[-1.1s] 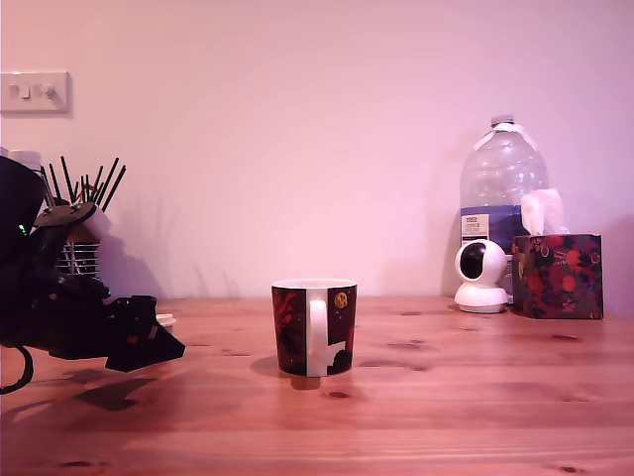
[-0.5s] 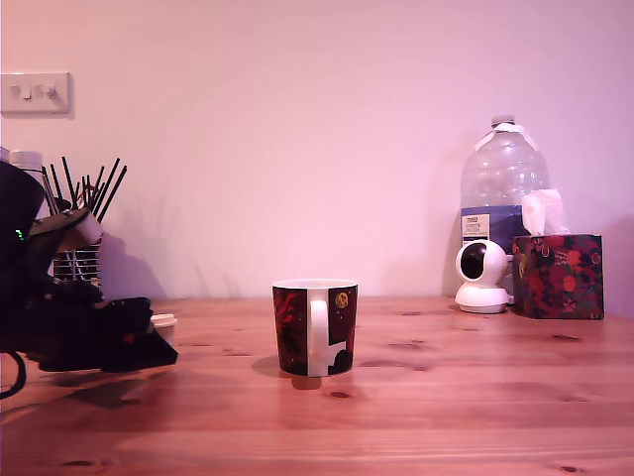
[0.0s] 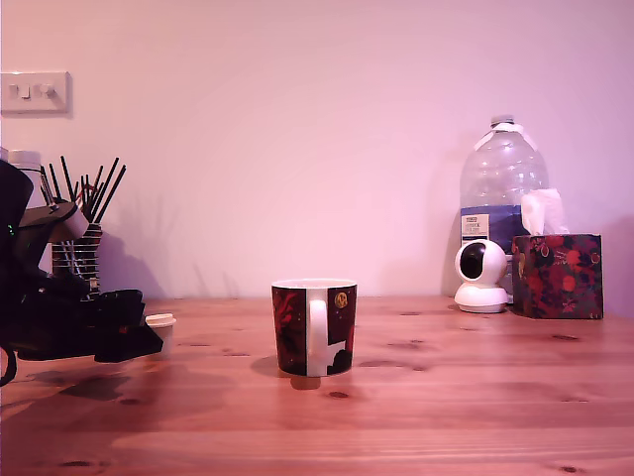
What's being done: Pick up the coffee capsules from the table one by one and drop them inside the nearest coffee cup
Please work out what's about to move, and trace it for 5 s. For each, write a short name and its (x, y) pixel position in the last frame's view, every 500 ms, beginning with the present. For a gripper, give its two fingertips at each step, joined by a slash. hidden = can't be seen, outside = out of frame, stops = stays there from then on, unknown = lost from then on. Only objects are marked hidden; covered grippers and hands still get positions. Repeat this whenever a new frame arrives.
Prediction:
small white coffee capsule: (157, 337) (157, 337) hidden hidden (160, 306) (162, 252) (185, 241) (225, 220) (258, 225) (298, 233) hidden
gripper: (124, 348)/(164, 347) (156, 320)/(192, 318) (157, 345)/(194, 344) (171, 351)/(187, 350) (174, 330)/(189, 329) (173, 270)/(187, 267) (192, 281)/(206, 281) (229, 229)/(245, 227) (253, 261)/(270, 260) (301, 276)/(317, 275) (317, 276)/(333, 276)

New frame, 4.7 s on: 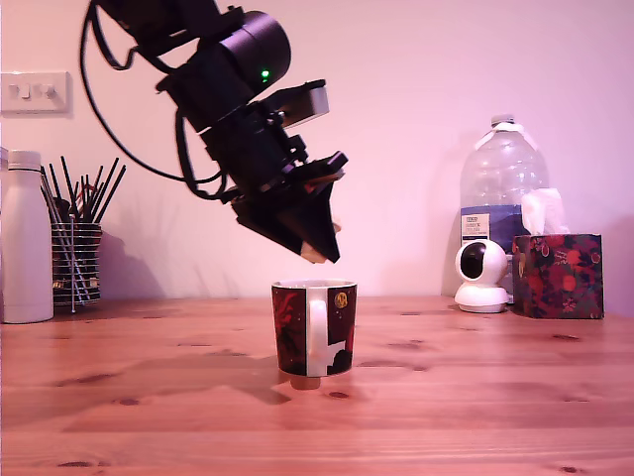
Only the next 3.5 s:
gripper: (316, 262)/(333, 261) (316, 277)/(332, 277) (309, 284)/(328, 284) (298, 285)/(340, 285) (325, 231)/(339, 229) (212, 207)/(212, 207) (72, 196)/(72, 196) outside

